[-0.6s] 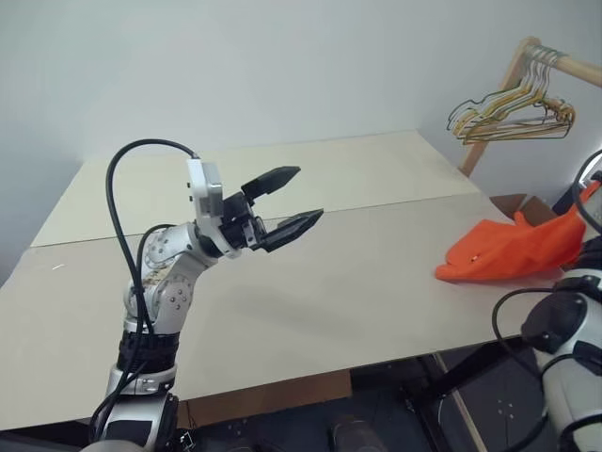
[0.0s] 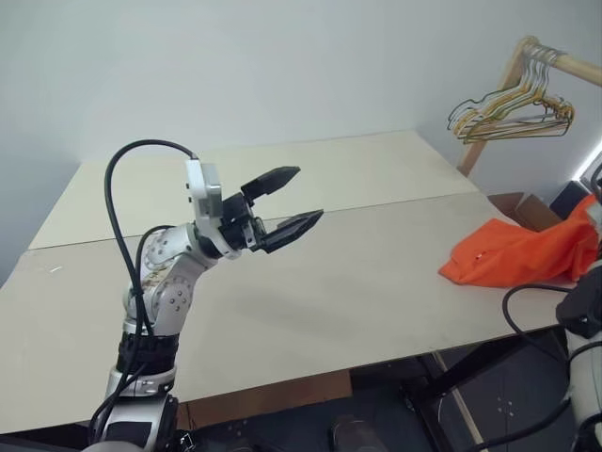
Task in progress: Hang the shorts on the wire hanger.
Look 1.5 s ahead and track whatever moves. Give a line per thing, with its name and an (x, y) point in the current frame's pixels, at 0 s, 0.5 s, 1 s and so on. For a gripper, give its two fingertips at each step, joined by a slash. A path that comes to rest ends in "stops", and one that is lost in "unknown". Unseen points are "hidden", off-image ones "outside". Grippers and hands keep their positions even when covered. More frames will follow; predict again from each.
left gripper: (300, 169)/(324, 211) (302, 169)/(325, 212) (303, 169)/(325, 214) (286, 176)/(308, 219)

